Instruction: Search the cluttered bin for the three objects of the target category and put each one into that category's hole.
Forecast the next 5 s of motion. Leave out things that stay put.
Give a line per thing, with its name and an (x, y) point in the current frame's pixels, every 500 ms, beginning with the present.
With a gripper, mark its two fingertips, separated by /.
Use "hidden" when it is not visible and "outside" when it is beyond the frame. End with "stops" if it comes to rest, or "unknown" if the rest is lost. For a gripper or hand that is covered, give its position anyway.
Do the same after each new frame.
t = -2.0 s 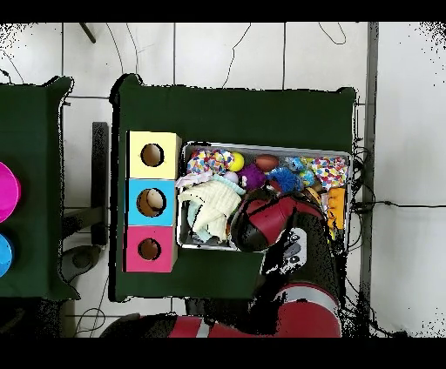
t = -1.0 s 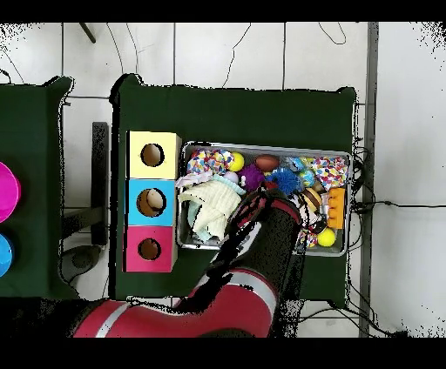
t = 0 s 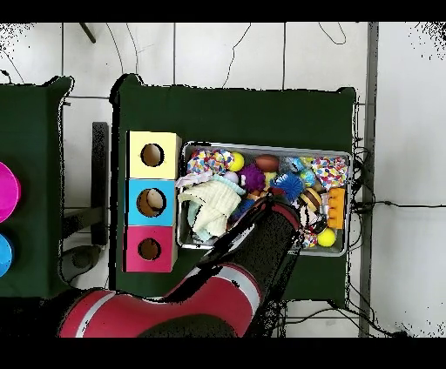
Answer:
blue spiky ball: (287, 185) (286, 186) (280, 189) (269, 192) (252, 195) (236, 201) (216, 209) (206, 211) (211, 208) (217, 204) (230, 195)
cream and pale blue cloth: (211, 207) (211, 207) (211, 207) (211, 207) (208, 206) (204, 205) (200, 203) (199, 200) (199, 199) (201, 200) (209, 202)
orange toy brick: (255, 200) (256, 200) (256, 201) (249, 204) hidden hidden (238, 209) (239, 209) (241, 208) (243, 208) (250, 209)
dark blue spiky ball: (245, 211) (248, 212) (247, 214) (243, 215) hidden hidden (253, 212) (253, 211) (256, 211) (259, 210) (262, 210)
gripper: (283, 190)/(283, 190) (282, 193)/(282, 193) (271, 195)/(271, 195) (255, 192)/(255, 192) (238, 193)/(238, 193) (222, 196)/(222, 196) (205, 201)/(205, 201) (188, 214)/(188, 214) (196, 216)/(203, 207) (202, 211)/(209, 202) (222, 197)/(233, 189)

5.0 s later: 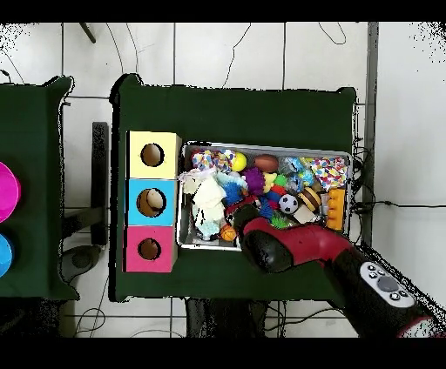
blue spiky ball: (231, 194) (236, 193) (229, 192) (230, 191) (241, 186) stops
gripper: (225, 196)/(236, 189) (233, 198)/(245, 192) (220, 198)/(232, 191) (228, 196)/(239, 189) (245, 189)/(257, 182) (257, 186)/(269, 180) (254, 189)/(264, 181) (257, 185)/(267, 178) (275, 185)/(286, 178) (284, 185)/(294, 177) (275, 190)/(285, 182)

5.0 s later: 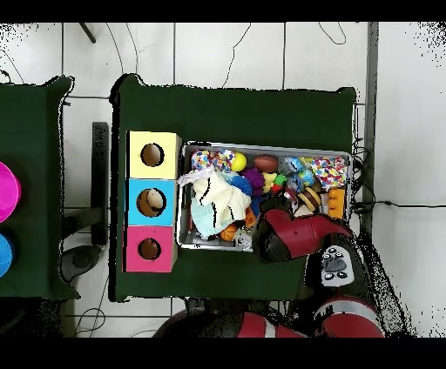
gripper: (276, 189)/(285, 182) (276, 190)/(286, 183) (283, 192)/(293, 185) (281, 187)/(291, 181) (279, 185)/(289, 179) (276, 190)/(286, 184) (274, 192)/(284, 186) (272, 190)/(282, 184) (264, 192)/(275, 186) (256, 192)/(267, 186) (254, 189)/(265, 183)

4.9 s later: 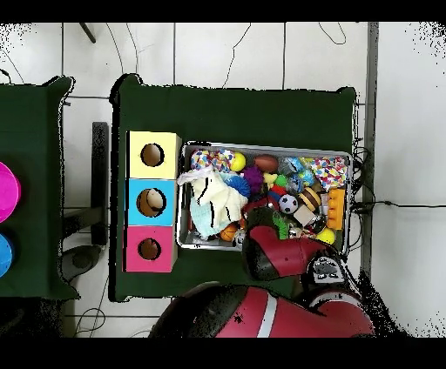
gripper: (254, 190)/(265, 184) (257, 190)/(268, 184) (264, 196)/(274, 191) (267, 197)/(277, 191) (267, 197)/(277, 191) (266, 193)/(276, 187) (261, 183)/(272, 178) (259, 173)/(270, 167) (259, 171)/(269, 165) (277, 170)/(277, 170) (279, 169)/(279, 169)

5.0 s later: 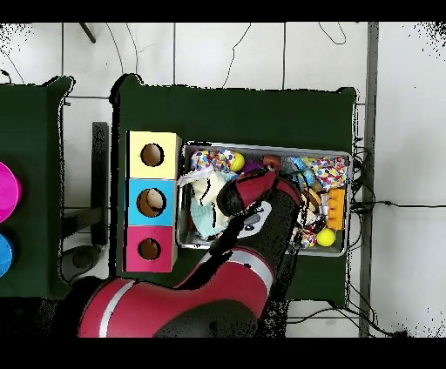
gripper: (279, 170)/(279, 170) (291, 170)/(291, 170) (288, 171)/(298, 165) (291, 163)/(303, 159) (289, 162)/(301, 158) (275, 169)/(286, 164) (266, 174)/(277, 168) (271, 179)/(282, 174) (271, 180)/(283, 176) (271, 181)/(283, 178) (260, 179)/(272, 177)

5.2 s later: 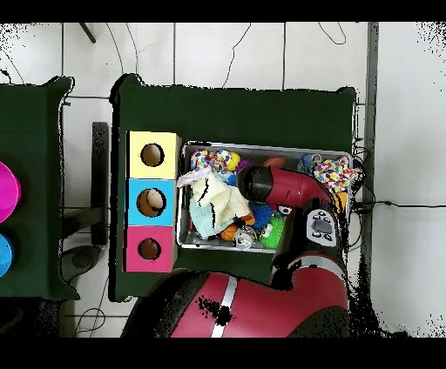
blue spiky ball: (232, 183) (231, 183) (232, 183) (241, 186) (242, 186) (241, 187) (239, 187) (239, 187) (240, 188) (244, 189) (247, 189)
purple spiky ball: (245, 169) (247, 168) (254, 167) stops
orange toy brick: (246, 214) (246, 214) (241, 217) (238, 218) (236, 218) (233, 218) (231, 218) (231, 218) (231, 218) (229, 217) (227, 214)
dark blue spiky ball: (260, 214) (260, 215) (260, 217) hidden (265, 202) (264, 202) (261, 203) (260, 204) (259, 206) (255, 210) (252, 211)
small yellow plush toy: hidden hidden hidden hidden hidden (250, 205) (247, 206) (248, 207) (249, 209) (245, 211) (238, 211)
gripper: (259, 179)/(272, 177) (257, 186)/(270, 184) (256, 190)/(269, 188) (258, 216)/(272, 216) (257, 216)/(270, 216) (250, 211)/(263, 210) (251, 211)/(253, 211) (251, 211)/(252, 211) (250, 212)/(251, 212) (249, 219)/(250, 219) (237, 215)/(238, 215)

